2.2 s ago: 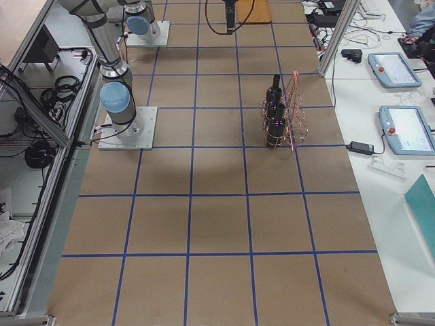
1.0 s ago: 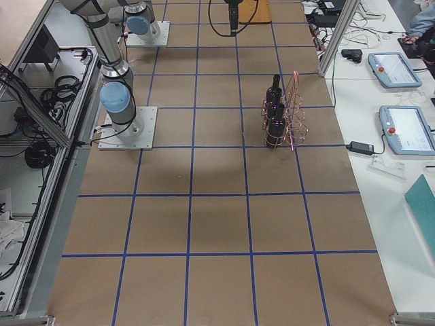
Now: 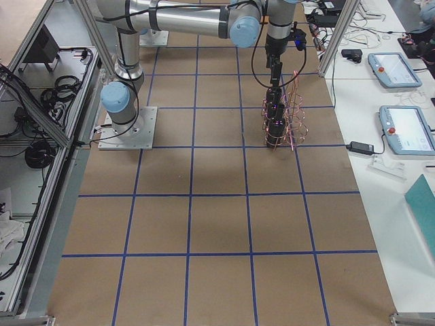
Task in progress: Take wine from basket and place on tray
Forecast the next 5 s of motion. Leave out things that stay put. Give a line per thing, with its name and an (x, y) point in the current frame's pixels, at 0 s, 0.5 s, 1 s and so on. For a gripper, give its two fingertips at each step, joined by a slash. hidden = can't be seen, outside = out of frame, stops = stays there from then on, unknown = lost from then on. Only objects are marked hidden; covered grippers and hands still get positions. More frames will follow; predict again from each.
dark wine bottle: (275, 113) (275, 113) (275, 113) (275, 105) (274, 95) (256, 80) (239, 69) (223, 61) (216, 43) (215, 40) (214, 39)
robot's right gripper: (272, 71)/(276, 85) (275, 84)/(279, 98) (276, 91)/(279, 100) (278, 94)/(279, 99) (277, 79)/(278, 84) (255, 54)/(257, 59) (230, 44)/(230, 48) (220, 35)/(219, 39) (215, 23)/(214, 27) (214, 20)/(213, 23) (212, 21)/(211, 24)

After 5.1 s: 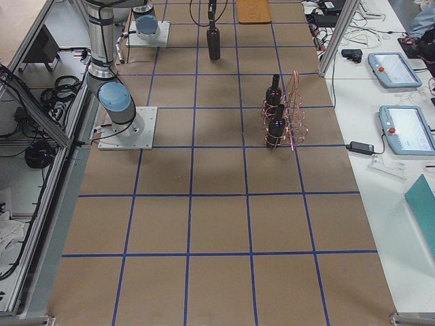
dark wine bottle: (213, 39) (214, 40) (215, 41) (215, 41) (215, 41) (215, 41) (215, 41) (215, 41) (218, 38) (224, 31) (231, 23)
robot's left gripper: outside outside outside outside outside (219, 6)/(218, 15) (216, 15)/(215, 24) (216, 17)/(215, 26) (216, 19)/(215, 27) (212, 22)/(212, 26) (219, 14)/(219, 18)
robot's right gripper: (212, 21)/(211, 24) (213, 21)/(212, 25) (215, 14)/(213, 22) (230, 15)/(228, 26) (244, 28)/(244, 40) (240, 25)/(241, 39) (238, 25)/(240, 39) (239, 26)/(241, 39) (242, 23)/(244, 37) stops

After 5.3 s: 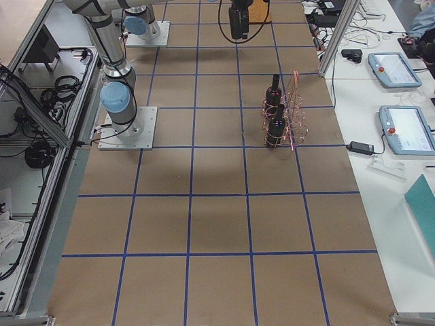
dark wine bottle: (236, 18) (245, 8) (252, 1) stops
robot's left gripper: outside/(231, 2) outside outside outside outside outside outside outside outside outside outside

